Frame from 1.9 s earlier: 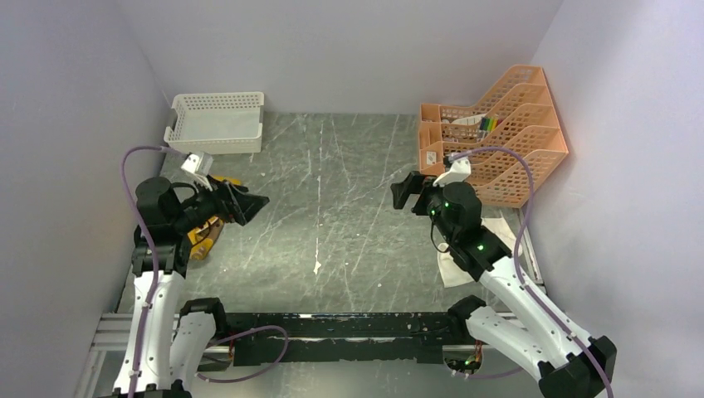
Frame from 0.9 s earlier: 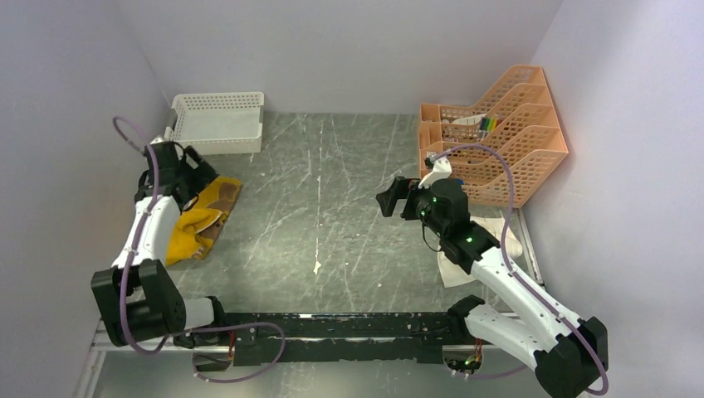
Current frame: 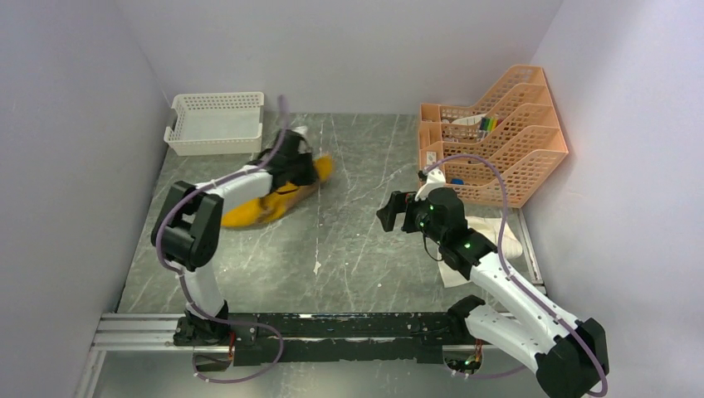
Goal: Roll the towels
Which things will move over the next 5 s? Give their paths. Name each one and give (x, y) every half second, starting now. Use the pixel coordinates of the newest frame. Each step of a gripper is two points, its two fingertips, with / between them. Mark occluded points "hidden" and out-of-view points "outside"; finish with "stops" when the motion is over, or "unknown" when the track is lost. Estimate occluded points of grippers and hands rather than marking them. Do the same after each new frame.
yellow and brown bear towel: (274, 197) (301, 194) (300, 193) (299, 192) (299, 192) (301, 188) (304, 177) (260, 164) (235, 188) (231, 189) (228, 189)
robot's left gripper: (317, 178)/(317, 178) (315, 192)/(338, 194) (276, 153)/(300, 152) (284, 164)/(305, 162) (303, 169)/(324, 170) (304, 168)/(304, 168) (262, 157)/(262, 157) (176, 127)/(176, 127) (188, 166)/(188, 166) (180, 174)/(180, 174) (174, 170)/(174, 170)
robot's right gripper: (378, 212)/(408, 208) (381, 209)/(411, 206) (361, 195)/(388, 191) (358, 190)/(376, 185) (354, 191)/(371, 185) (360, 189)/(361, 188) (386, 152)/(388, 152) (428, 133)/(429, 133) (314, 218)/(334, 200) (253, 226)/(263, 205) (250, 231)/(253, 223)

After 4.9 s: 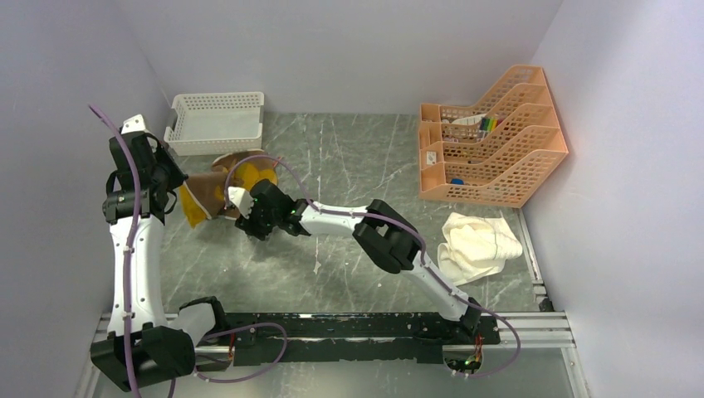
yellow and brown bear towel: (229, 189) (236, 193) (260, 205) (292, 211) (303, 232) (305, 240) (307, 225) (306, 213) stops
robot's left gripper: (176, 171)/(176, 171) (171, 169)/(171, 169) (182, 163)/(182, 163) (186, 173)/(186, 173) (179, 201)/(179, 201) (193, 212)/(193, 212) (221, 198)/(221, 198) (207, 171)/(228, 157) (219, 184)/(239, 174) (220, 187)/(236, 180) (214, 193)/(231, 184)
robot's right gripper: (248, 233)/(253, 220) (297, 215)/(298, 214) (329, 181)/(330, 180) (364, 198)/(365, 197) (402, 199)/(403, 198) (389, 201)/(391, 200) (378, 165)/(379, 165) (353, 154)/(377, 149) (367, 167)/(386, 165) (367, 172)/(383, 170) (371, 168)/(385, 164)

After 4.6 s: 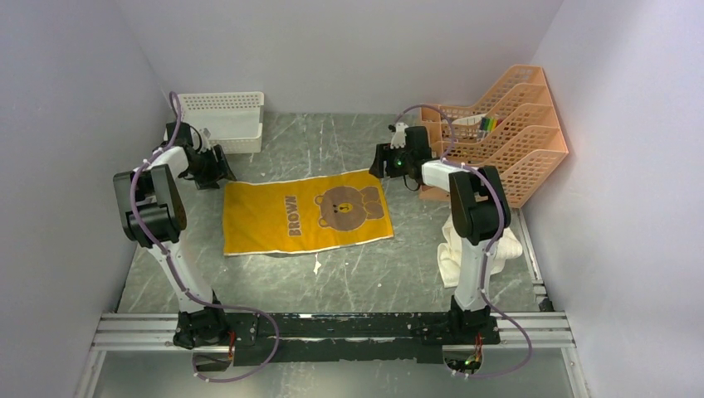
robot's left gripper: (219, 187)/(236, 180) (211, 195)/(228, 186) (198, 193)/(218, 183) (193, 189)/(215, 177) (198, 189)/(219, 177) (205, 194)/(224, 183) (217, 187)/(232, 178) (221, 185)/(235, 179) (226, 185)/(239, 181) (235, 187)/(240, 185) (242, 178)/(242, 178)
robot's right gripper: (370, 171)/(385, 169) (370, 169)/(384, 164) (366, 171)/(380, 165) (373, 166)/(388, 162) (365, 169)/(380, 165) (373, 170)/(375, 169) (374, 169)/(375, 169) (378, 169)/(380, 168) (381, 167)/(383, 167) (384, 166)/(385, 166) (390, 161)/(392, 160)

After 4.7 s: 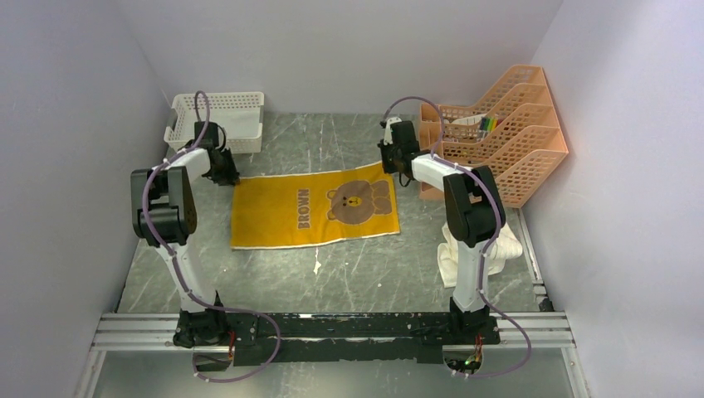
yellow and brown bear towel: (315, 208) (319, 204) (323, 200) (327, 203) (328, 205) (329, 207) (329, 210) (330, 210) (333, 210) (301, 205) (282, 209)
robot's left gripper: (237, 184)/(240, 182) (244, 173)/(244, 173) (243, 162)/(243, 162) (248, 193)/(248, 193) (248, 209)/(248, 209) (245, 207)/(245, 207) (232, 215)/(255, 202) (249, 216)/(263, 207) (263, 212)/(263, 212) (236, 201)/(236, 201) (199, 206)/(199, 206)
robot's right gripper: (385, 165)/(386, 165) (393, 158)/(394, 158) (396, 146)/(397, 146) (409, 186)/(411, 186) (413, 195)/(415, 195) (414, 200)/(416, 200) (411, 204)/(432, 207) (406, 190)/(429, 193) (401, 192)/(424, 193) (398, 193)/(420, 194) (392, 187)/(413, 187)

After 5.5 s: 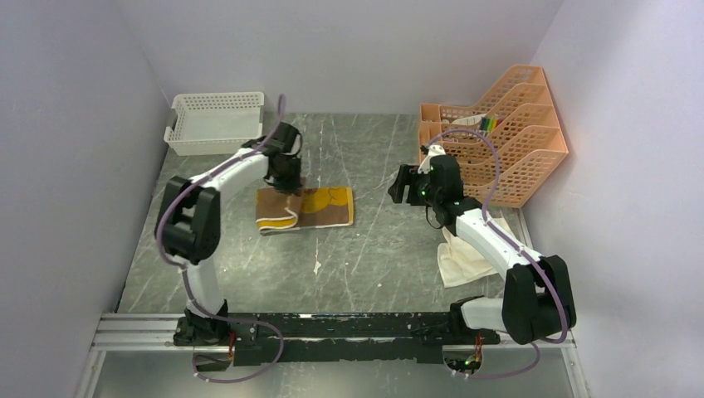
yellow and brown bear towel: (303, 208) (316, 208) (320, 207) (324, 207) (324, 207) (324, 207) (333, 211) (349, 218) (360, 222) stops
robot's left gripper: (300, 195)/(300, 195) (334, 200)/(334, 200) (341, 196)/(341, 196) (339, 195)/(363, 189) (304, 177)/(328, 168) (280, 200)/(304, 190) (283, 205)/(299, 197) (321, 229)/(321, 229) (356, 234)/(356, 234) (335, 251)/(347, 226) (303, 224)/(323, 206)
robot's right gripper: (389, 190)/(411, 191) (389, 194)/(410, 194) (388, 197)/(408, 197) (387, 200)/(408, 200) (377, 202)/(396, 200) (327, 175)/(339, 170) (349, 191)/(360, 189) (366, 173)/(385, 171) (378, 188)/(399, 189) (382, 216)/(399, 220) (378, 203)/(384, 205)

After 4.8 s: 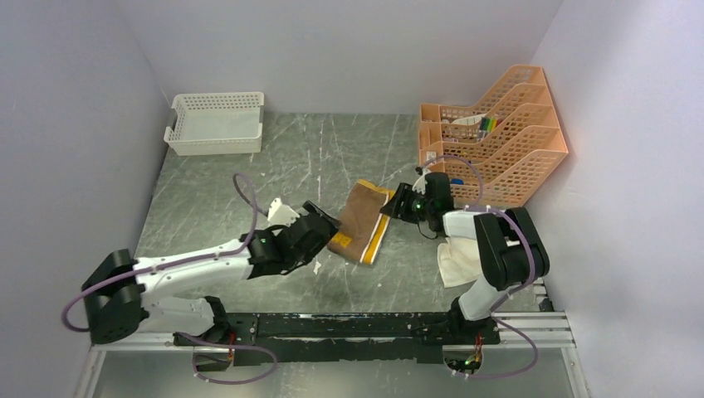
yellow and brown bear towel: (362, 221) (362, 213) (362, 210) (360, 210) (360, 210) (359, 210) (359, 208) (351, 213) (340, 224) (341, 222) (340, 227)
robot's left gripper: (320, 242)/(338, 221) (296, 208)/(321, 197) (325, 203)/(348, 200) (333, 184)/(353, 180) (334, 180)/(349, 178) (318, 176)/(338, 172) (287, 190)/(306, 183) (298, 227)/(315, 223) (306, 238)/(321, 235) (314, 251)/(330, 247) (318, 248)/(333, 243)
robot's right gripper: (381, 210)/(392, 213) (368, 189)/(373, 191) (371, 170)/(393, 169) (356, 241)/(371, 210) (362, 252)/(361, 220) (368, 258)/(365, 233) (358, 243)/(358, 233) (337, 229)/(337, 227) (330, 241)/(331, 241) (333, 235)/(334, 235) (330, 231)/(332, 231)

